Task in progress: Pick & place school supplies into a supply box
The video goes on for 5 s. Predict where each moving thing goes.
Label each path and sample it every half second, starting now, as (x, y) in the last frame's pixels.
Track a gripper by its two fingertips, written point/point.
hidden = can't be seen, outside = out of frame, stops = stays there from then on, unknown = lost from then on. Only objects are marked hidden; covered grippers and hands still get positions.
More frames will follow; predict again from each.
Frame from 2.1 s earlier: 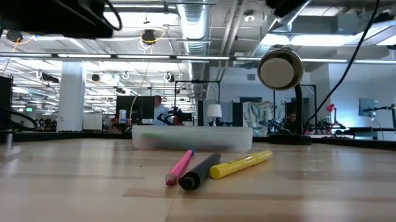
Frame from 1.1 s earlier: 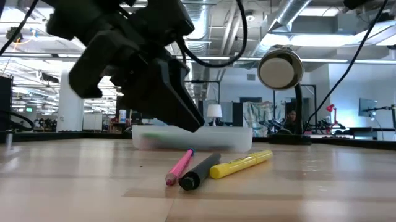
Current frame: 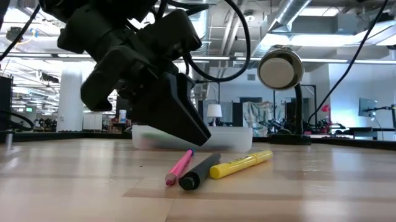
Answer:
pink pencil with blue eraser: (180, 166) (160, 164) (128, 158) (127, 154) (129, 154) (132, 154) (133, 153) (135, 152) (136, 151) (143, 140) (166, 117)
robot's left gripper: (208, 137)/(204, 141) (197, 156)/(191, 160) (171, 164)/(163, 169) (145, 125)/(137, 129) (154, 139)/(150, 141) (154, 156)/(150, 159) (135, 165)/(129, 169) (123, 170)/(121, 171) (131, 163)/(130, 164) (137, 141)/(136, 141) (167, 113)/(166, 114)
robot's right gripper: outside/(354, 2) outside/(353, 1) outside outside outside/(358, 1) (367, 23)/(361, 34) stops

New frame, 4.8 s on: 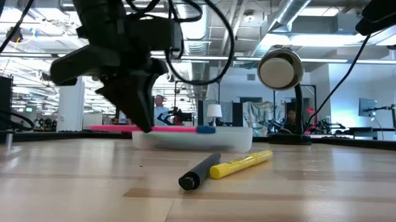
pink pencil with blue eraser: (150, 129) (189, 98) (197, 108) (195, 122) (189, 143) stops
robot's left gripper: (149, 129)/(148, 130) (189, 99)/(188, 100) (196, 107)/(196, 108) (196, 107)/(196, 109) (195, 104)/(194, 107) (181, 78)/(174, 84) (126, 48)/(119, 59) (47, 1)/(38, 2) (31, 13)/(18, 11) (26, 13)/(11, 11) (26, 13)/(12, 11)
robot's right gripper: (367, 22)/(360, 33) (367, 22)/(360, 33) (368, 21)/(361, 33) (368, 21)/(361, 32) (355, 24)/(344, 31) (321, 71)/(308, 69) (306, 78)/(293, 74) (260, 90)/(245, 88) (244, 120)/(232, 117) (245, 146)/(232, 140) (241, 145)/(228, 139)

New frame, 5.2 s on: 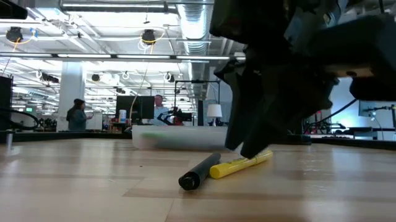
yellow highlighter: (241, 164) (240, 164) (242, 163) (254, 162) (289, 163) (306, 152) (276, 122) (216, 99) (198, 101) (197, 137) (197, 137)
black pen: (200, 171) (199, 171) (186, 170) (167, 166) stops
robot's left gripper: (26, 14)/(12, 11) (26, 14)/(12, 11) (26, 14)/(12, 11) (26, 14)/(12, 11) (26, 14)/(12, 12) (26, 14)/(12, 12) (26, 14)/(12, 12) (27, 13)/(12, 11) (26, 15)/(11, 14) (30, 17)/(17, 15) (80, 12)/(78, 11)
robot's right gripper: (243, 156)/(230, 149) (248, 169)/(235, 162) (249, 173)/(240, 168) (259, 178)/(257, 177) (297, 189)/(295, 188) (302, 154)/(301, 153) (278, 123)/(277, 123) (203, 101)/(203, 100) (187, 102)/(187, 102) (186, 103)/(189, 102) (193, 80)/(193, 78)

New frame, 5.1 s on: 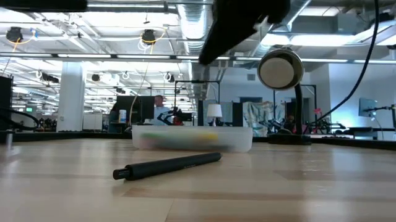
black pen: (167, 166) (167, 166) (167, 166) (167, 166) (154, 165) (144, 163) (144, 163) (145, 163) (136, 161) (127, 159) (109, 158)
robot's left gripper: (88, 8)/(88, 6) (153, 59)/(151, 55) (187, 80)/(182, 73) (211, 133)/(210, 134) (201, 154)/(200, 159) (198, 144)/(197, 149) (188, 147)/(187, 153) (174, 147)/(174, 154) (164, 159)/(162, 165) (119, 180)/(106, 190) (84, 163)/(68, 168)
robot's right gripper: (200, 67)/(199, 64) outside outside outside outside outside outside outside outside outside outside

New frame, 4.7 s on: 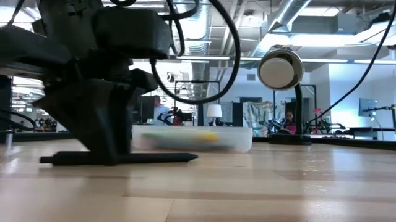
black pen: (119, 158) (106, 159) (110, 159) (113, 158) (116, 158) (118, 157) (118, 157) (118, 157) (118, 157) (118, 157) (119, 154)
robot's left gripper: (99, 176)/(82, 184) (81, 163)/(72, 166) (103, 160)/(88, 166) (121, 159)/(104, 166) (146, 160)/(132, 167) (148, 162)/(136, 169) (147, 163)/(135, 170) (127, 167)/(115, 173) stops

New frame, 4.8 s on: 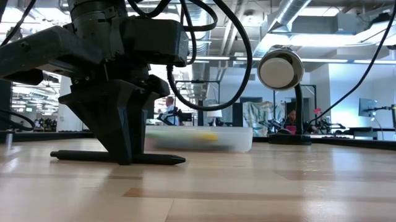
black pen: (118, 157) (120, 149) (122, 140) (153, 122) (193, 108) (194, 137) (193, 140) stops
robot's left gripper: (127, 167)/(116, 173) (124, 169)/(118, 172) (126, 156)/(123, 157) (171, 108)/(169, 109) (201, 104)/(201, 105) (202, 114)/(201, 118) (187, 69)/(183, 70) (150, 25)/(144, 22) (112, 48)/(105, 46) (109, 52)/(105, 53) (107, 56)/(103, 56)
robot's right gripper: outside outside outside outside outside outside (279, 28)/(276, 27) (245, 48)/(247, 45) (172, 47)/(175, 47) (171, 98)/(176, 98) (182, 112)/(188, 113)

